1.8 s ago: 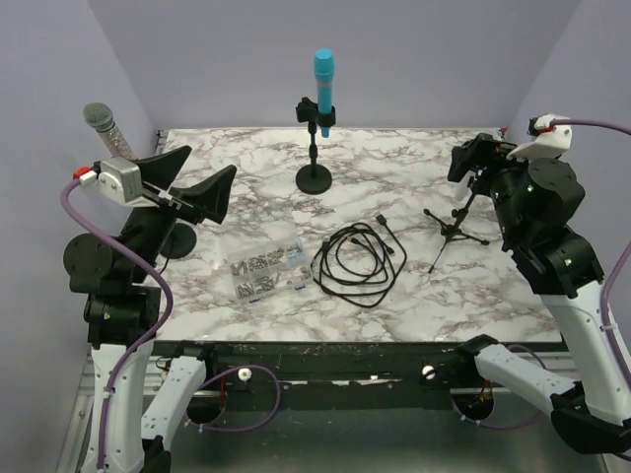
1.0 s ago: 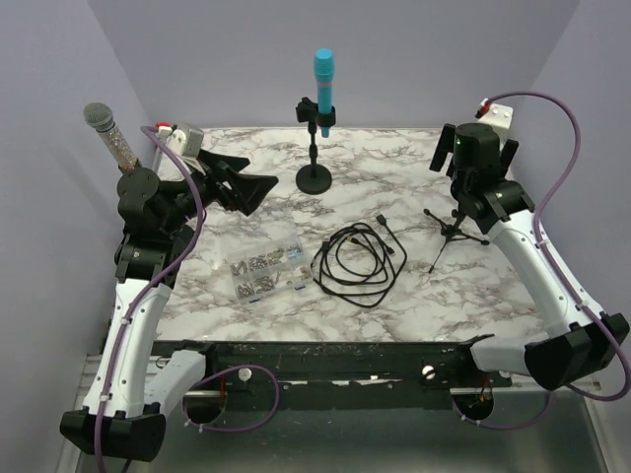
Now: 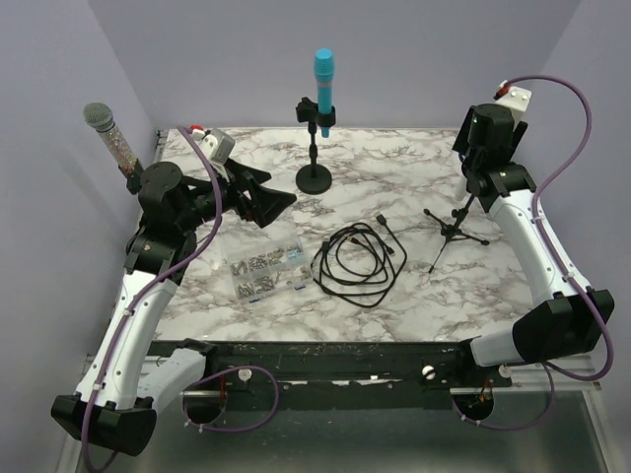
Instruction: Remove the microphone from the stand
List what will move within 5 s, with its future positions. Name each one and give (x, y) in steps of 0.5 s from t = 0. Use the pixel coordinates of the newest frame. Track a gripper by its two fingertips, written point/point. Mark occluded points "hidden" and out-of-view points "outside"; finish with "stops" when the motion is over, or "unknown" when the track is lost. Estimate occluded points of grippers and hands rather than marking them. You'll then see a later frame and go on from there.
white microphone: hidden hidden hidden (503, 116) (459, 131) (416, 145) (379, 158) (375, 164) (373, 173) (372, 178) (372, 182)
robot's left gripper: (272, 175)/(296, 195) (274, 175)/(297, 195) (274, 175)/(298, 196) (275, 176)/(299, 196) (276, 176)/(300, 196) (276, 178)/(300, 198) (278, 179)/(302, 198) (286, 183)/(309, 200) (289, 185)/(312, 202) (293, 188)/(316, 204) (293, 188)/(316, 205)
robot's right gripper: (473, 135)/(500, 144) (478, 135)/(497, 141) (489, 117)/(509, 123) (513, 91)/(535, 99) (506, 73)/(529, 80) (423, 94)/(440, 97) (377, 131)/(392, 133) (371, 135)/(386, 137) (369, 139)/(382, 141) (367, 152)/(379, 154) (363, 149)/(383, 152)

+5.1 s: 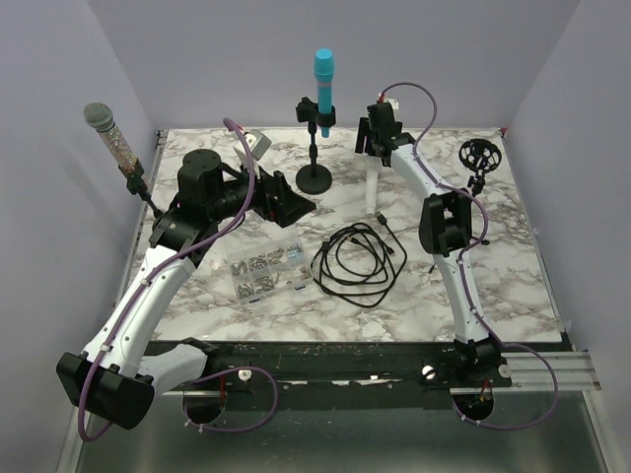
black tripod stand with ring mount: (464, 204) (464, 204) (464, 204) (464, 204) (464, 204) (464, 204) (459, 201) (453, 198) stops
robot's left gripper: (293, 188)/(316, 204) (297, 190)/(319, 206) (302, 193)/(325, 210) (310, 200)/(333, 219) (340, 207)/(361, 224) (412, 203)/(429, 211) (430, 201)/(448, 206) (431, 208)/(445, 209) (435, 214)/(446, 211) stops
robot's right gripper: (362, 148)/(384, 150) (373, 139)/(402, 143) (400, 176)/(431, 181) (447, 176)/(481, 188) (459, 182)/(493, 195) (464, 176)/(492, 188) (465, 174)/(480, 179) (454, 172)/(469, 177) stops

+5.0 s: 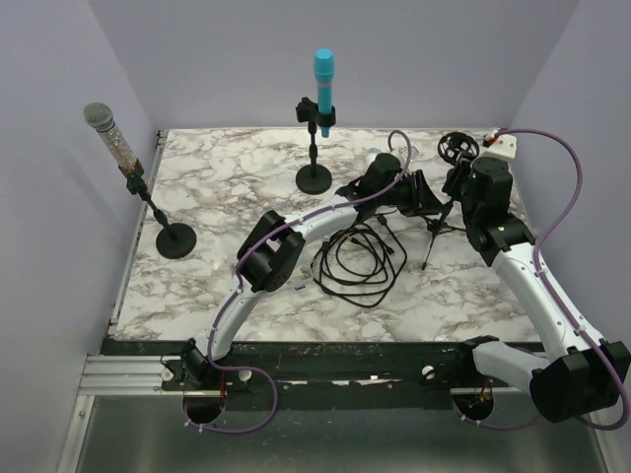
black tripod stand with ring mount: (451, 197) (451, 197) (449, 197) (445, 196) (441, 195) stops
robot's left gripper: (438, 211)/(444, 208) (438, 210)/(442, 209) (435, 208)/(439, 207) (432, 206)/(436, 207) (432, 207)/(434, 204) (428, 217)/(431, 201) (409, 227)/(419, 205) (405, 193)/(421, 195) (426, 194)/(439, 199) (425, 205)/(436, 208) (431, 205)/(434, 203)

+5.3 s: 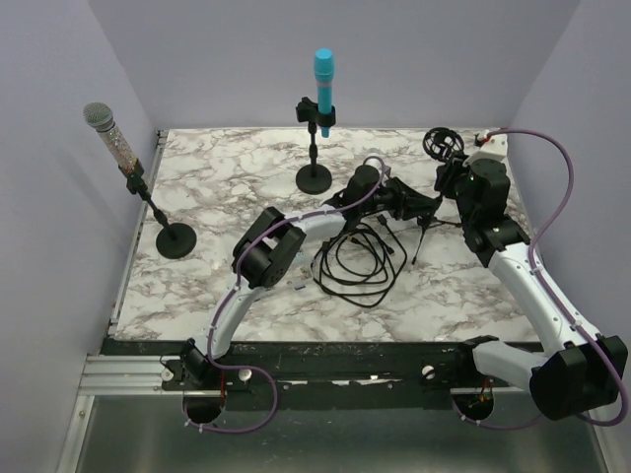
black tripod stand with ring mount: (438, 193) (435, 193) (432, 196) (427, 204) (430, 204) (448, 192) (462, 174) (469, 157) stops
robot's left gripper: (433, 207)/(434, 202) (426, 222)/(429, 191) (403, 237)/(413, 210) (375, 199)/(393, 192) (340, 177)/(362, 181) (298, 169)/(329, 185) (274, 166)/(310, 180) (265, 162)/(303, 175) (253, 160)/(292, 168) (253, 160)/(289, 166) (258, 160)/(291, 164)
robot's right gripper: (441, 168)/(456, 171) (438, 168)/(453, 171) (438, 168)/(453, 171) (431, 171)/(445, 174) (428, 190)/(442, 193) (455, 175)/(468, 181) (471, 137)/(483, 143) (479, 122)/(491, 128) (471, 130)/(490, 137) (454, 130)/(485, 141) (343, 115)/(378, 116)

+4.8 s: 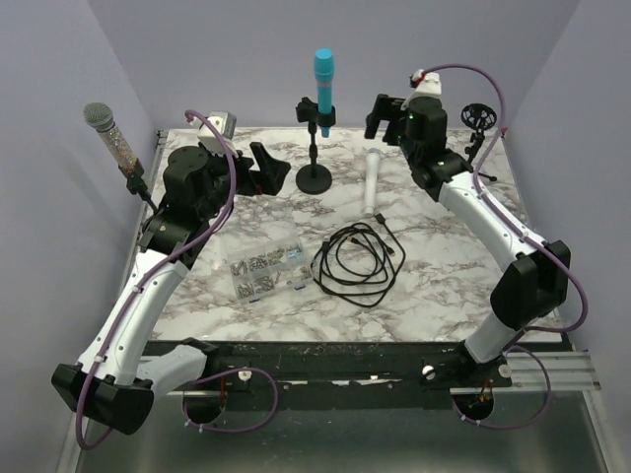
blue microphone: (324, 93) (324, 93) (323, 92) (321, 91) (324, 94) (324, 102) (318, 107) stops
black round-base stand with clip: (314, 148) (314, 148) (313, 148) (313, 148) (312, 150) (308, 158) (304, 167) (307, 171) stops
robot's left gripper: (255, 160)/(289, 164) (263, 163)/(295, 166) (260, 161)/(291, 164) (260, 162)/(292, 164) (273, 160)/(301, 164) (272, 153)/(299, 158) (269, 135)/(298, 141) (276, 130)/(301, 146) (282, 136)/(306, 152) (289, 131)/(309, 144) (295, 132)/(308, 141)
robot's right gripper: (371, 116)/(406, 120) (309, 103)/(343, 104) (308, 85)/(338, 87) (315, 87)/(329, 87) (314, 95)/(327, 91) (311, 108)/(323, 102) (307, 112)/(319, 106) (303, 114)/(313, 107) stops

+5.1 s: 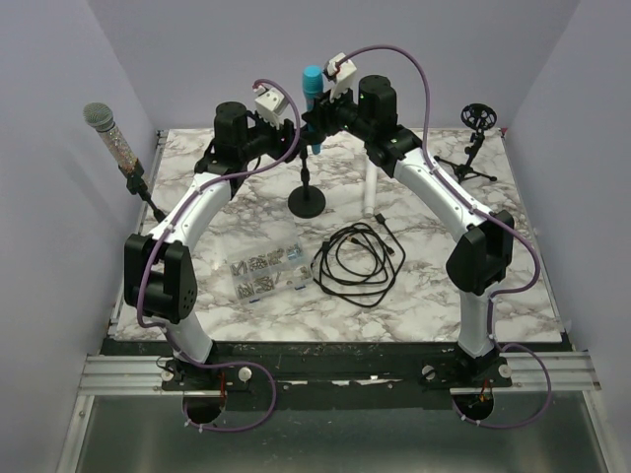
blue microphone: (314, 108) (313, 109) (314, 104) (321, 90) (358, 72) (408, 98) (405, 147) (402, 170) (403, 177) stops
robot's left gripper: (294, 133)/(307, 142) (288, 137)/(313, 152) (297, 141)/(307, 148) (298, 142)/(306, 147) (294, 140)/(307, 148) (290, 146)/(315, 159) (293, 141)/(318, 150) (289, 123)/(309, 114) (299, 127)/(310, 121) (302, 129)/(308, 127) (304, 143)/(308, 142)
robot's right gripper: (303, 115)/(313, 107) (303, 115)/(313, 107) (303, 115)/(313, 107) (303, 100)/(313, 93) (350, 61)/(365, 58) (400, 105)/(414, 105) (396, 153)/(407, 154) (395, 170)/(406, 171) (395, 174)/(409, 174) (391, 163)/(418, 164) (383, 121)/(408, 127)

